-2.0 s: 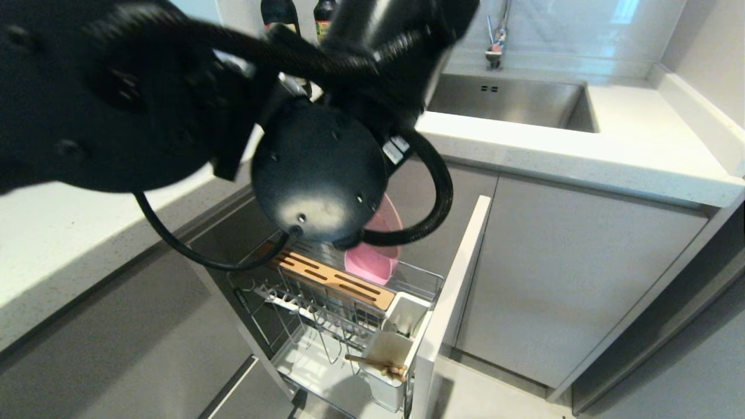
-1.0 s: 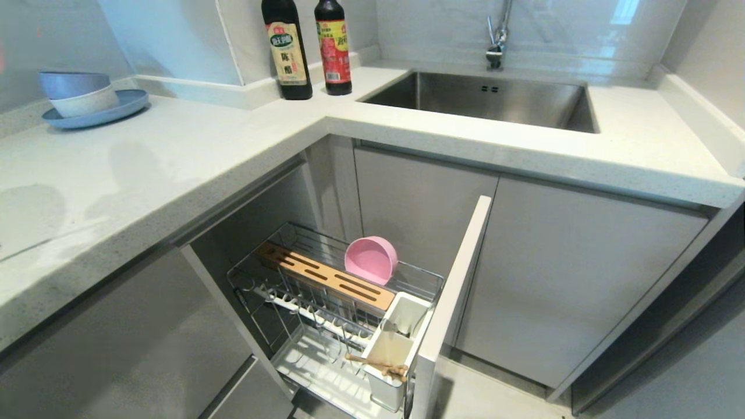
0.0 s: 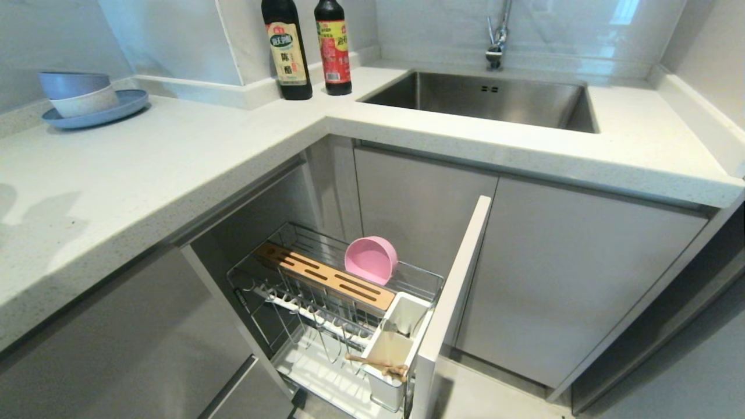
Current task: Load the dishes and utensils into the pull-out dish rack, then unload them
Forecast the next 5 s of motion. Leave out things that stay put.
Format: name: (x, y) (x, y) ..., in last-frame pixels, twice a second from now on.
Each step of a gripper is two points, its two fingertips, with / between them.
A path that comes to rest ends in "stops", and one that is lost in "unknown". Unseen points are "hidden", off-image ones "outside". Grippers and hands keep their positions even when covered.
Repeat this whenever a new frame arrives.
pink plate: hidden hidden (15, 135) (37, 153) (59, 160) (67, 166) stops
robot's left gripper: outside outside (30, 143)/(46, 150) (70, 156)/(84, 162) (65, 146)/(113, 167) (77, 130)/(153, 157) (127, 108)/(174, 111) (216, 125)/(217, 125) (308, 192)/(309, 191) (348, 247)/(359, 242) (351, 261)/(386, 243)

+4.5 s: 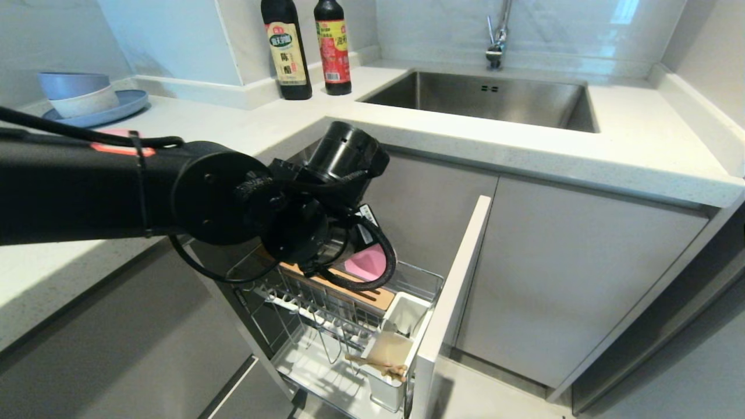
pink bowl: (371, 260) (371, 260) (371, 260) (365, 257) (358, 254) (356, 253) (355, 238) (301, 144) hidden hidden hidden
robot's left gripper: (347, 250)/(361, 243) (351, 261)/(387, 242) (366, 261)/(404, 239) (366, 258)/(404, 237) (375, 253)/(395, 242) (384, 242)/(385, 242) (386, 228)/(387, 228) (364, 146)/(365, 145) outside outside outside

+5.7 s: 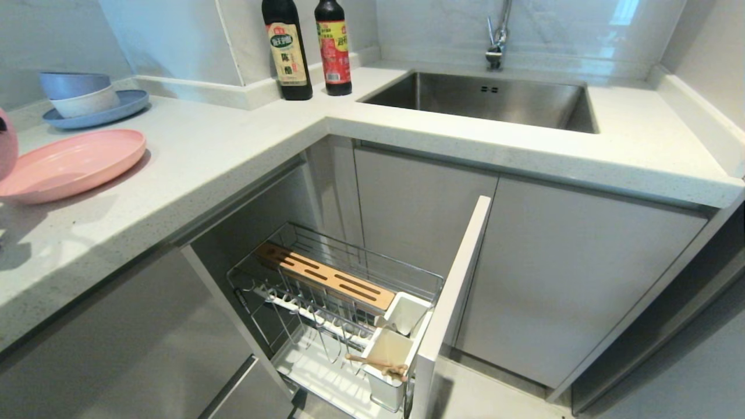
pink bowl: (1, 145) (3, 147) (4, 149) (6, 150) (8, 151) (25, 153) (44, 154) (64, 156) stops
robot's left gripper: outside (17, 140)/(19, 140) (21, 139)/(23, 138) (20, 135)/(21, 134) (25, 141)/(27, 140) (32, 146)/(36, 145) (12, 156)/(63, 138) outside/(33, 76) outside outside (284, 165)/(285, 164)

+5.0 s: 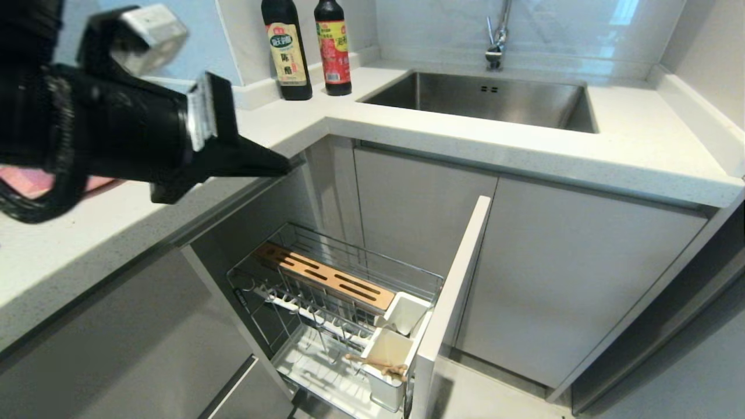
robot's left gripper: (284, 165)/(285, 164) (338, 269)/(340, 269) (352, 281)/(388, 290) (366, 303)/(412, 319) (364, 310)/(413, 331) (362, 311)/(412, 331) (383, 315)/(391, 318) (385, 316)/(388, 318) (379, 295)/(382, 296) (367, 267)/(369, 268) (347, 226)/(349, 226)

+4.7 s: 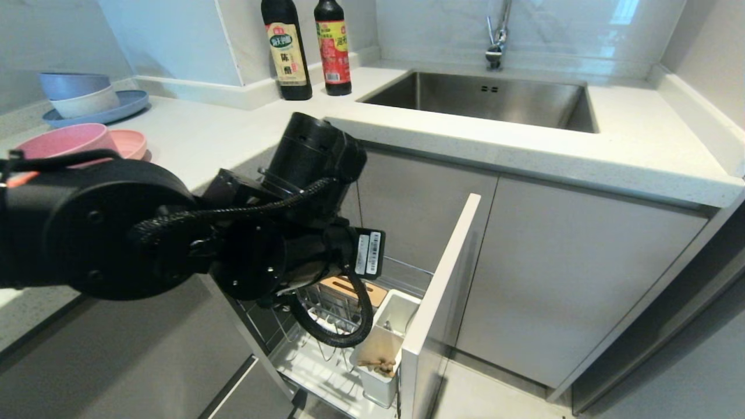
metal fork: hidden hidden (191, 79) hidden hidden (37, 72) hidden (102, 121) hidden hidden hidden
robot's left gripper: (361, 252)/(363, 253) (323, 185)/(325, 185) outside outside outside outside (9, 23)/(13, 22) (49, 55)/(53, 55) (72, 72)/(75, 71) (83, 82)/(86, 82) (90, 88)/(93, 88)

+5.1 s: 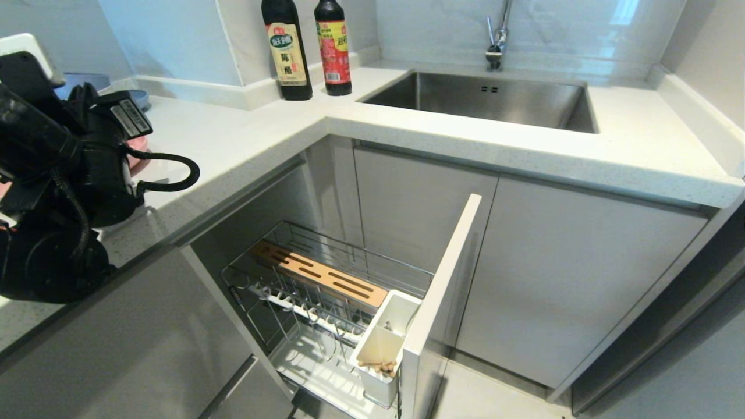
robot's left gripper: (91, 89)/(94, 88) (62, 90)/(117, 83) (23, 57)/(81, 48) (48, 0)/(50, 0) (247, 121)/(248, 120) (292, 281)/(306, 284) (315, 325)/(360, 341) (330, 344)/(385, 364) (324, 352)/(382, 376) (305, 361)/(364, 394) (319, 370)/(378, 399)

